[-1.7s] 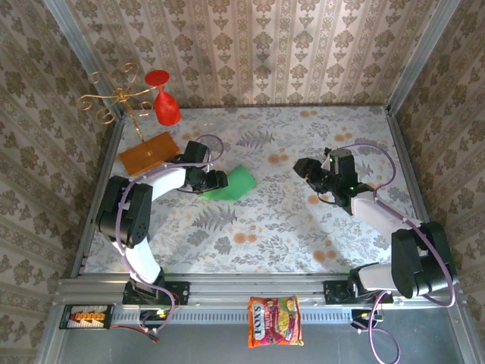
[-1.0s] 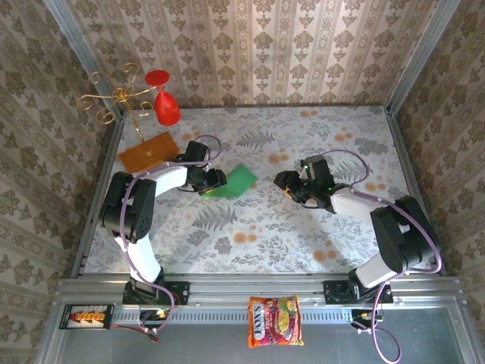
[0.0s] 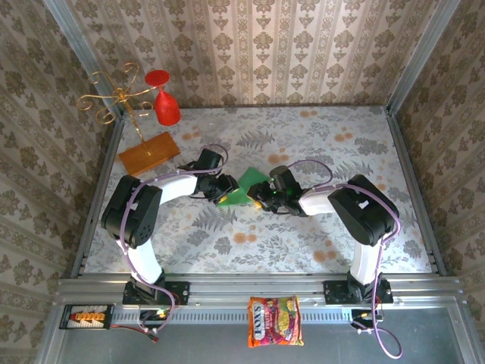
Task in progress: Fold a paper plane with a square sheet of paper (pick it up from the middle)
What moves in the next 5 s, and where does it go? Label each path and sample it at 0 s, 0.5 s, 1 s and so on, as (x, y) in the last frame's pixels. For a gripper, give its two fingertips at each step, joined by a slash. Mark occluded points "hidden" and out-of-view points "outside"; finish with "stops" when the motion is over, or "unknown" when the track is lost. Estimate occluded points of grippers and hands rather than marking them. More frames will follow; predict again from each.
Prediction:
green paper sheet: (246, 189) (246, 189) (246, 188) (250, 190) (248, 189) (244, 189) (244, 191) (248, 194) (252, 197) stops
robot's left gripper: (227, 196)/(236, 189) (227, 196)/(236, 189) (227, 194)/(237, 187) (241, 188)/(249, 183) (241, 186)/(249, 181) (233, 189)/(241, 185) (233, 191)/(240, 187) (241, 197)/(248, 194) stops
robot's right gripper: (249, 193)/(255, 199) (249, 193)/(253, 197) (252, 195)/(253, 196) (260, 197)/(261, 198) (255, 195)/(255, 196) (250, 193)/(252, 195) (248, 191)/(252, 196) (258, 197)/(262, 201) (264, 203)/(267, 208) (262, 203)/(264, 206) (259, 204)/(261, 207)

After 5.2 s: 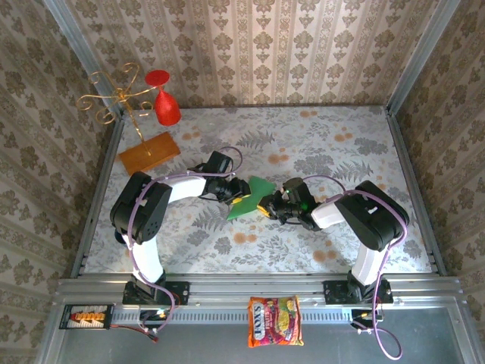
robot's left gripper: (242, 198)/(249, 194) (237, 190)/(246, 187) (233, 199)/(244, 203) (240, 196)/(249, 206) (242, 197)/(249, 207) (244, 199)/(246, 202) (244, 201)/(244, 202) (243, 204)/(244, 204) (249, 205)/(249, 205) stops
robot's right gripper: (259, 204)/(260, 206) (260, 203)/(260, 203) (261, 198)/(261, 198) (259, 194)/(259, 194) (259, 194)/(259, 194) (259, 190)/(262, 196) (275, 177)/(281, 187) (274, 188)/(286, 198) (267, 194)/(281, 200) (263, 194)/(279, 197) (260, 194)/(277, 197)

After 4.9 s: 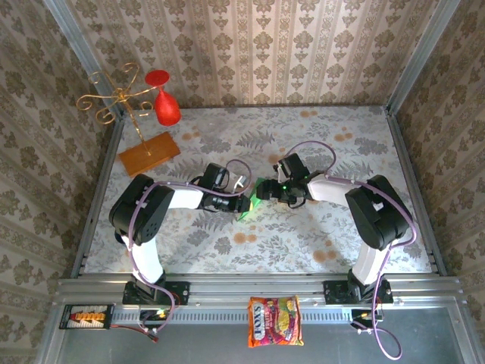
robot's left gripper: (252, 208)/(252, 208) (252, 208)/(252, 208) (251, 207)/(254, 207) (247, 206)/(252, 206) (242, 205)/(249, 206) (237, 207)/(247, 209) (238, 209)/(245, 211) (238, 209)/(242, 210) stops

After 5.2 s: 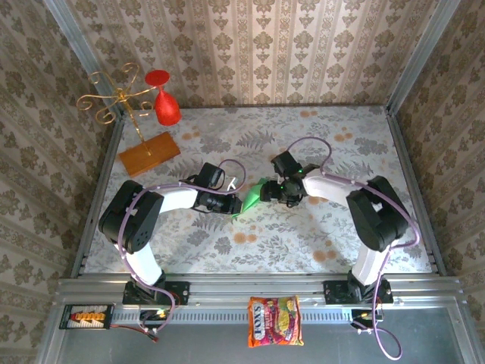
robot's right gripper: (266, 197)/(283, 199) (253, 193)/(261, 195) (248, 194)/(252, 195) (251, 196)/(255, 197) (251, 195)/(255, 196) (252, 197)/(256, 199) (251, 197)/(256, 198) (252, 198)/(256, 199) (252, 198)/(255, 198) (252, 195)/(255, 196) (253, 190)/(256, 191)

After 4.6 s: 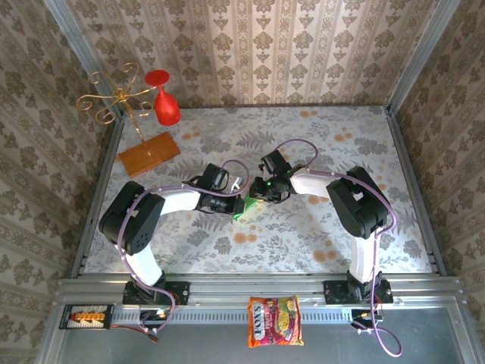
robot's left gripper: (244, 209)/(244, 209) (243, 209)/(244, 210) (243, 209)/(244, 209) (243, 209)/(244, 209) (239, 197)/(245, 198) (236, 203)/(244, 204) (236, 205)/(240, 206) (236, 205)/(240, 206) (236, 205)/(240, 206) (236, 205)/(240, 206) (236, 194)/(242, 194)
robot's right gripper: (253, 195)/(256, 196) (253, 189)/(256, 190) (255, 191)/(258, 192) (254, 191)/(258, 192) (254, 191)/(257, 192) (253, 191)/(256, 192) (252, 187)/(255, 188) (254, 183)/(257, 183) (255, 188)/(259, 189) stops

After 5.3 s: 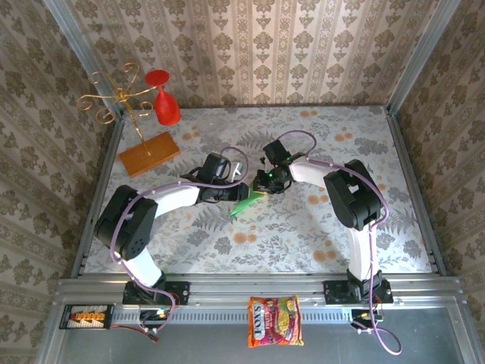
robot's left gripper: (245, 193)/(248, 193) (247, 200)/(249, 200) (245, 202)/(246, 202) (244, 204)/(245, 204) (244, 204)/(245, 204) (249, 194)/(251, 193) (248, 197)/(248, 197) stops
robot's right gripper: (256, 189)/(260, 190) (256, 189)/(259, 190) (256, 185)/(259, 186) (258, 183)/(261, 183) (258, 184)/(261, 185) (259, 185)/(262, 186) (259, 184)/(261, 185) (258, 188)/(260, 188) (254, 193)/(256, 193) (262, 186)/(263, 186) (278, 174)/(279, 175)

